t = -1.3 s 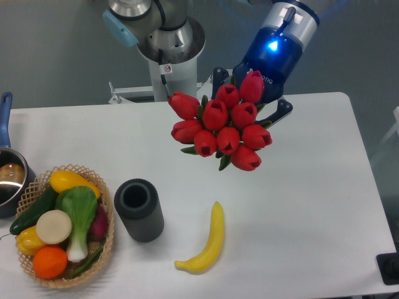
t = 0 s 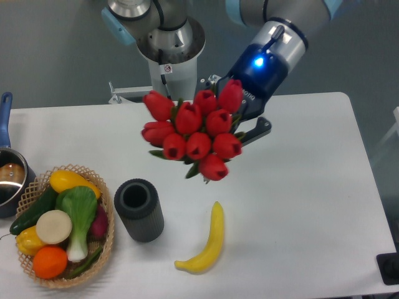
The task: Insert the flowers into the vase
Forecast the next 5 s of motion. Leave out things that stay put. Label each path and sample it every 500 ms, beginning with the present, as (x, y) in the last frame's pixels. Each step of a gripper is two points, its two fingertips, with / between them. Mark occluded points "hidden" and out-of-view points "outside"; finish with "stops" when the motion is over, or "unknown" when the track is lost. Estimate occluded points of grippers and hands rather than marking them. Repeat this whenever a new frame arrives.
red tulip bouquet: (193, 131) (162, 129) (135, 129) (126, 137) (124, 148) (122, 159) (120, 169) (119, 180) (122, 190) (121, 190) (120, 186)
gripper: (208, 158)/(191, 145) (171, 167)/(155, 152) (143, 159)/(130, 143) (136, 167)/(124, 150) (132, 175)/(120, 159) (120, 182)/(109, 166) (120, 184)/(110, 168) (130, 198)/(120, 183) (134, 206)/(124, 191) (131, 203)/(122, 189) (129, 203)/(119, 187)

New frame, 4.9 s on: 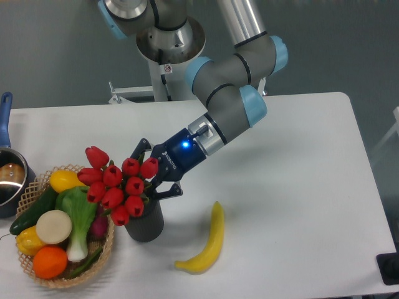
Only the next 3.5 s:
red tulip bouquet: (118, 186) (126, 186) (131, 186) (131, 185) (133, 178) (132, 172) stops
gripper: (128, 202)/(118, 186) (132, 206)/(119, 186) (139, 210)/(120, 182) (148, 211)/(124, 177) (187, 193)/(159, 168) (234, 148)/(202, 135) (263, 120)/(230, 102) (275, 96)/(250, 74)

